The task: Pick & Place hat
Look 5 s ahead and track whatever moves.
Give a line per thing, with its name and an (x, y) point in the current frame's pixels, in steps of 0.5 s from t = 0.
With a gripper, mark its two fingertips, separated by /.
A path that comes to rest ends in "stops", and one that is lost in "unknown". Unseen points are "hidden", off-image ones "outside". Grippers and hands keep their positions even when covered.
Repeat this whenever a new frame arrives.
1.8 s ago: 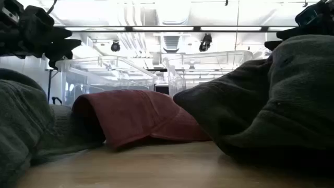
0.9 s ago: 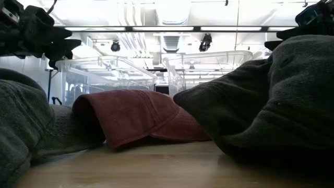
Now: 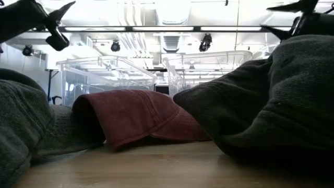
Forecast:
black baseball cap: (271, 102) (271, 102) (271, 102) (271, 102) (286, 29) (240, 29) (204, 56) (205, 82) (202, 87) stops
robot's left gripper: outside outside (74, 1)/outside (76, 5)/outside (76, 5)/outside (76, 5)/outside (76, 5)/outside (76, 5)/outside (76, 23)/(75, 10) (11, 61)/(0, 46) (54, 104)/(49, 95)
robot's right gripper: (266, 11)/(260, 25) (319, 54)/(329, 68) (319, 50)/outside (319, 95)/outside (319, 41)/(319, 41) (236, 10)/(236, 10) (228, 46)/(228, 46) (206, 59)/(208, 59) (201, 20)/(207, 27) (205, 15)/(211, 26) (207, 13)/(211, 26)

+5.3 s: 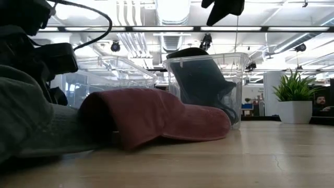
dark grey baseball cap: (37, 119) (32, 131) (32, 132) (32, 132) (32, 132) (38, 134) (47, 137) (62, 120) (97, 74) (133, 28) (159, 16)
red baseball cap: (150, 118) (151, 118) (150, 118) (150, 118) (150, 118) (154, 118) (159, 119) (157, 119) (153, 119) (150, 119) (146, 119)
robot's left gripper: (59, 112)/(52, 103) (28, 85)/(13, 65) (25, 83)/(10, 63) (28, 96)/(17, 78) (27, 96)/(12, 79) (28, 104)/(11, 91) (43, 95)/(28, 80) (48, 103)/(29, 77) outside outside outside
robot's right gripper: (204, 6)/(208, 23) outside/(227, 5) outside/(203, 13) outside outside outside outside outside outside/(5, 154) outside outside

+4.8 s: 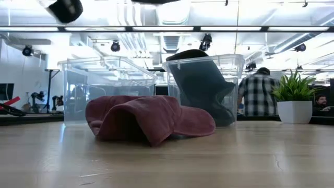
black baseball cap: (201, 87) (199, 87) (197, 87) (196, 87) (194, 87) (193, 87) (193, 87) (192, 87) (188, 87) stops
dark grey baseball cap: (154, 1) (167, 37) (180, 73) (188, 95) (186, 96) (185, 97) (185, 97) (184, 97) stops
red baseball cap: (148, 119) (143, 120) (138, 121) (129, 123) (129, 123) (128, 123) (128, 123) (134, 122) (120, 111) (94, 94) (121, 29)
clear plastic bin: (202, 90) (198, 90) (194, 89) (192, 88) (190, 88) (189, 88) (189, 88) (188, 88) (186, 89) stops
robot's left gripper: outside outside (187, 39)/(187, 39) (188, 62)/(188, 62) (184, 34)/(186, 31) outside (89, 55)/(74, 42) (88, 109)/(75, 104) (97, 130)/(87, 129) (91, 98)/(83, 90) outside
robot's right gripper: outside outside outside outside outside outside/(224, 3) (199, 91)/(230, 105) (200, 115)/(224, 130) (163, 93)/(180, 116) (148, 66)/(152, 73) outside

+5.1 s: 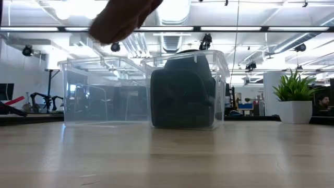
red baseball cap: (128, 11) (123, 63) (113, 98) (112, 103) stops
robot's left gripper: outside outside outside outside outside outside outside (77, 9)/outside (81, 38)/(73, 27) (82, 46)/(74, 36) (82, 46)/(74, 36)
robot's right gripper: outside (131, 39)/(132, 39) (119, 34)/(130, 42) outside outside (206, 11)/(208, 15) outside (240, 12)/(238, 17) (238, 35)/(238, 39) (240, 48)/(240, 52) (243, 58)/(242, 61)

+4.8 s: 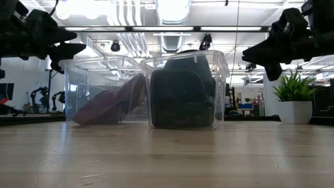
robot's right gripper: (242, 53)/(241, 57) (244, 56)/(243, 59) (270, 19)/(266, 22) (276, 29)/(272, 31) (277, 35)/(273, 37) (276, 38)/(272, 40) stops

